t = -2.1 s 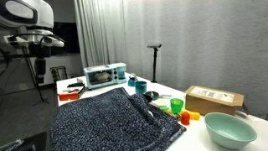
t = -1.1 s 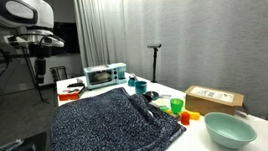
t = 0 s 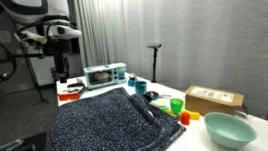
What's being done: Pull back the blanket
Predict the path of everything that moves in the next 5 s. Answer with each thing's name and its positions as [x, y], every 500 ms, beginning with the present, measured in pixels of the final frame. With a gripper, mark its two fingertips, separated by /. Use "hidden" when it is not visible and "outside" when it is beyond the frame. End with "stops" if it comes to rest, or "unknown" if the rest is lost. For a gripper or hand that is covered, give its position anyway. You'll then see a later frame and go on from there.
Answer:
gripper: [64, 82]/[67, 78] [67, 82]/[70, 78] [78, 83]/[81, 79] [101, 99]/[103, 90] [116, 119]/[116, 106] [118, 119]/[118, 106] [125, 133]/[124, 116] outside/[129, 143] outside outside/[123, 149] outside/[118, 147]

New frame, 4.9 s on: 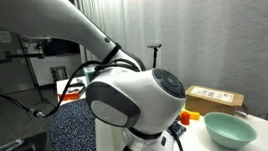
dark blue speckled blanket: [113, 127] [113, 127] [113, 127] [113, 127] [113, 126] [112, 123] [114, 122] [112, 119] [110, 117] [109, 116] [107, 117]
gripper: outside/[119, 147] outside/[121, 149] outside outside outside [134, 114]/[133, 113] [122, 90]/[121, 90] [104, 81]/[104, 81] [92, 84]/[92, 84] [90, 88]/[90, 88] [88, 89]/[88, 89]

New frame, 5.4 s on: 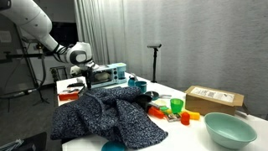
gripper: [90, 91]/[89, 88] [95, 91]/[93, 87] [107, 85]/[108, 80] [118, 91]/[120, 87] [145, 112]/[141, 101] [139, 116]/[136, 102] [139, 116]/[136, 102] [135, 118]/[132, 104] [128, 125]/[124, 110] [122, 135]/[117, 118] [115, 135]/[113, 124]

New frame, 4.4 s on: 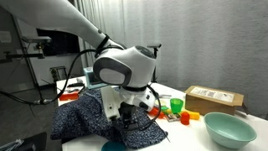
dark blue speckled blanket: [106, 117] [106, 117] [106, 116] [100, 113] [93, 110] [87, 108] stops
gripper: [124, 134]/[119, 117] [116, 135]/[113, 122] [115, 126]/[115, 123] [109, 104]/[109, 104] [97, 85]/[96, 85] [81, 86]/[81, 86] [76, 87]/[76, 87] [80, 88]/[75, 87] [97, 82]/[90, 78] [107, 96]/[104, 88] [99, 115]/[97, 102]

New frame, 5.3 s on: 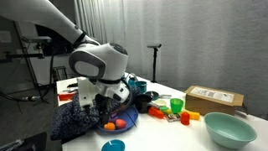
dark blue speckled blanket: [86, 109] [86, 109] [86, 109] [86, 109] [86, 109] [86, 109] [88, 107] [90, 104] [92, 102] [89, 107] [87, 109]
gripper: [100, 125]/[97, 110] [96, 133]/[94, 116] [103, 125]/[101, 109] [99, 126]/[98, 110] [97, 121]/[97, 114] [98, 107]/[98, 106] [100, 82]/[100, 81] [99, 67]/[99, 67] [103, 64]/[102, 64] [110, 71]/[107, 68] [121, 87]/[114, 81]

